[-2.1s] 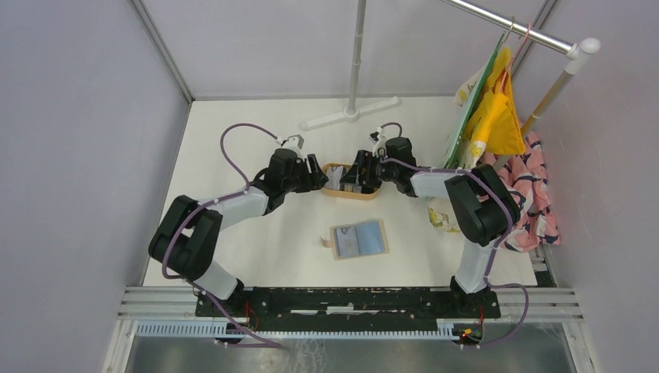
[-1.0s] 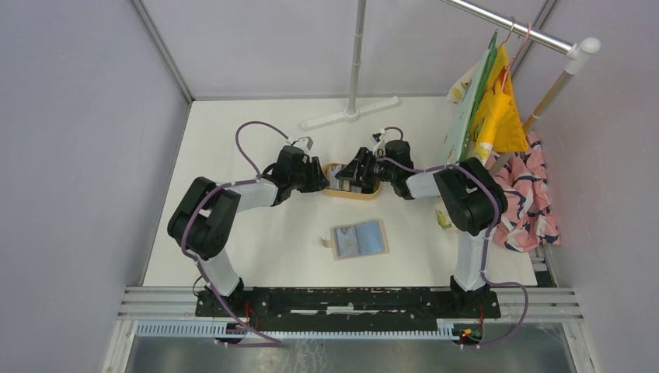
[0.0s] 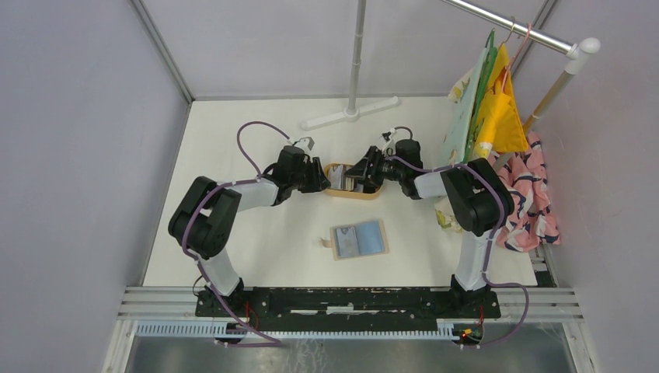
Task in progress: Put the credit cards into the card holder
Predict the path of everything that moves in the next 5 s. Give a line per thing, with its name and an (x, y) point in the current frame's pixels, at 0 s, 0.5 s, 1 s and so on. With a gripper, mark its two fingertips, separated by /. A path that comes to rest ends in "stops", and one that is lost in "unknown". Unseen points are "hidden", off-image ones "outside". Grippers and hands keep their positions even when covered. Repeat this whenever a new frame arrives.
black credit card: hidden hidden (364, 176) (367, 175) (367, 173) (369, 173) (371, 185) (374, 200) (373, 203) (372, 206) (370, 208)
robot's left gripper: (322, 185)/(330, 184) (323, 185)/(330, 185) (323, 185)/(331, 185) (323, 186)/(331, 185) (322, 179)/(330, 179) (312, 168)/(330, 170) (323, 182)/(335, 189) (313, 175)/(325, 186) (314, 194)/(325, 206) (328, 202)/(336, 213) (358, 213)/(363, 223)
robot's right gripper: (346, 173)/(352, 178) (350, 177)/(357, 180) (356, 176)/(361, 179) (360, 176)/(364, 178) (366, 174)/(366, 174) (373, 168)/(373, 168) (373, 185)/(373, 185) (376, 202)/(376, 202) (376, 203)/(376, 203) (374, 204)/(374, 204) (371, 207)/(371, 207)

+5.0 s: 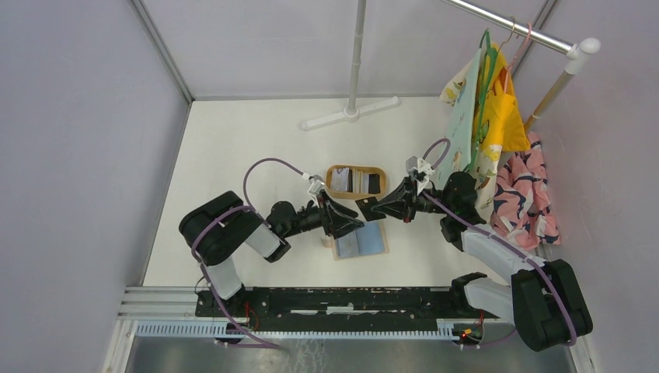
black credit card: (370, 208) (368, 209) (364, 215) (359, 225) (356, 231) (356, 232) (359, 228) (362, 229) (365, 235) stops
robot's left gripper: (359, 213)/(364, 222) (370, 217)/(371, 218) (365, 224)/(365, 224) (352, 233)/(352, 233) (350, 241)/(350, 241) (349, 241)/(349, 241) (324, 216)/(338, 231) (316, 225)/(334, 235) (313, 232)/(331, 237) (318, 235)/(331, 238) (323, 234)/(335, 238)
robot's right gripper: (371, 207)/(371, 207) (370, 208)/(370, 208) (370, 217)/(371, 199) (372, 225)/(372, 197) (367, 229)/(365, 211) (363, 227)/(363, 227) (368, 218)/(368, 218) (369, 222)/(369, 222) (372, 225)/(372, 225) stops

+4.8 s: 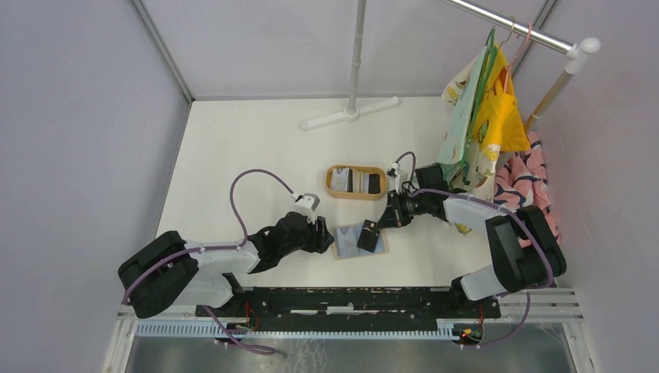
robot's left gripper: (320, 234)/(333, 238) (326, 233)/(336, 236) (333, 232)/(338, 234) (336, 230)/(341, 232) (340, 229)/(345, 231) stops

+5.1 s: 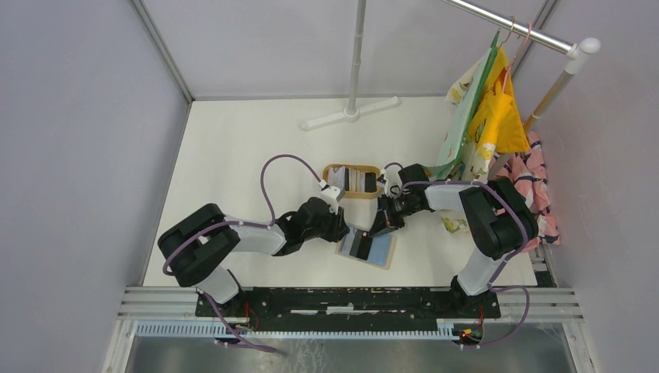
black credit card: (361, 244) (359, 242) (359, 242) hidden hidden hidden hidden (354, 224) (354, 224) (354, 224) (340, 228)
blue and tan card holder: (366, 246) (367, 244) (367, 244) (368, 243) hidden (367, 235) (368, 234) (368, 234) (368, 234) (368, 234) (353, 230)
robot's left gripper: (345, 228)/(349, 230) (342, 223)/(352, 228) (350, 230)/(356, 233) (374, 241)/(374, 241) (376, 244)/(376, 244) (357, 235)/(370, 239) (345, 230)/(366, 239) (320, 216)/(342, 221) (329, 215)/(342, 217) (339, 213)/(340, 213) (319, 227)/(319, 227)
robot's right gripper: (370, 235)/(370, 235) (364, 230)/(367, 230) (364, 230)/(368, 230) (364, 230)/(368, 230) (364, 230)/(368, 230) (363, 228)/(368, 228) (367, 223)/(373, 220) (370, 219)/(374, 212) (371, 219)/(373, 206) stops

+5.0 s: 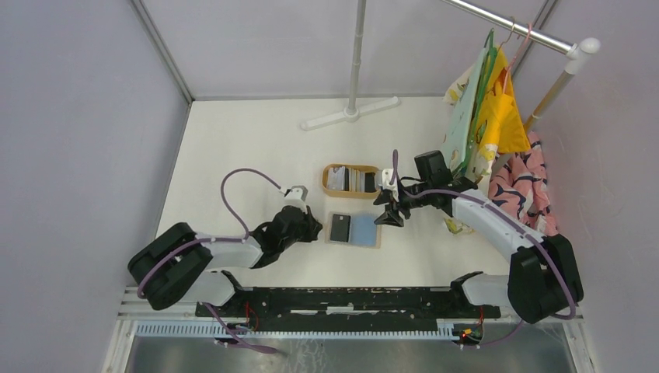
robot's left gripper: (321, 225)/(321, 225) (306, 240)/(320, 239) (296, 209)/(321, 207) (304, 186)/(324, 181) (318, 183)/(329, 181) (323, 184)/(325, 184) (325, 184)/(326, 184) (328, 188)/(329, 188) (323, 190)/(323, 190) (323, 191)/(325, 189) (322, 180)/(332, 179)
robot's right gripper: (374, 222)/(373, 204) (358, 201)/(360, 171) (346, 189)/(360, 177) (348, 181)/(358, 180) (345, 180)/(354, 180) (340, 176)/(346, 178) (345, 179)/(352, 180) (344, 177)/(353, 178) (348, 178)/(358, 178) (344, 189)/(354, 189) (348, 187)/(357, 187)

